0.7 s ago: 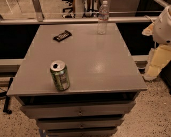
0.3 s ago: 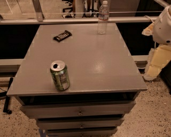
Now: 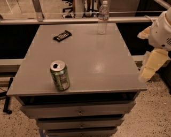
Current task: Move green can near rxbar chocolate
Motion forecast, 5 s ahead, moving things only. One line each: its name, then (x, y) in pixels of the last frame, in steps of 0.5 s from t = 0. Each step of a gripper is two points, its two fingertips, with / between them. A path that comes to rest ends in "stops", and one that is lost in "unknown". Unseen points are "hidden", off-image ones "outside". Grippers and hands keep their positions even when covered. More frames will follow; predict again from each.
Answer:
green soda can: (60, 76) (60, 76) (60, 76) (60, 76) (60, 76) (58, 77) (61, 75) (76, 62) (82, 56) (83, 53) (79, 45)
robot gripper with yellow fingers: (141, 80)/(138, 36) (118, 82)/(117, 44) (96, 86)/(98, 49) (74, 95)/(76, 56) (59, 98)/(62, 60) (49, 94)/(54, 64) (52, 85)/(55, 66) (68, 71)/(72, 54) (75, 65)/(78, 48) (76, 62)/(78, 45) (73, 54)/(75, 38)

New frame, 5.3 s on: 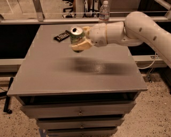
green soda can: (77, 39) (73, 31) (72, 26) (73, 26) (73, 26) (75, 27) (76, 28) stops
robot gripper with yellow fingers: (71, 47)/(73, 31) (66, 39)/(69, 24) (66, 33)/(69, 20) (66, 31)/(69, 20) (67, 32)/(70, 21) (69, 32)/(71, 22) (70, 31)/(72, 22) (69, 32)/(73, 22) (68, 36)/(76, 20) (72, 37)/(83, 19) (83, 38)/(96, 18)

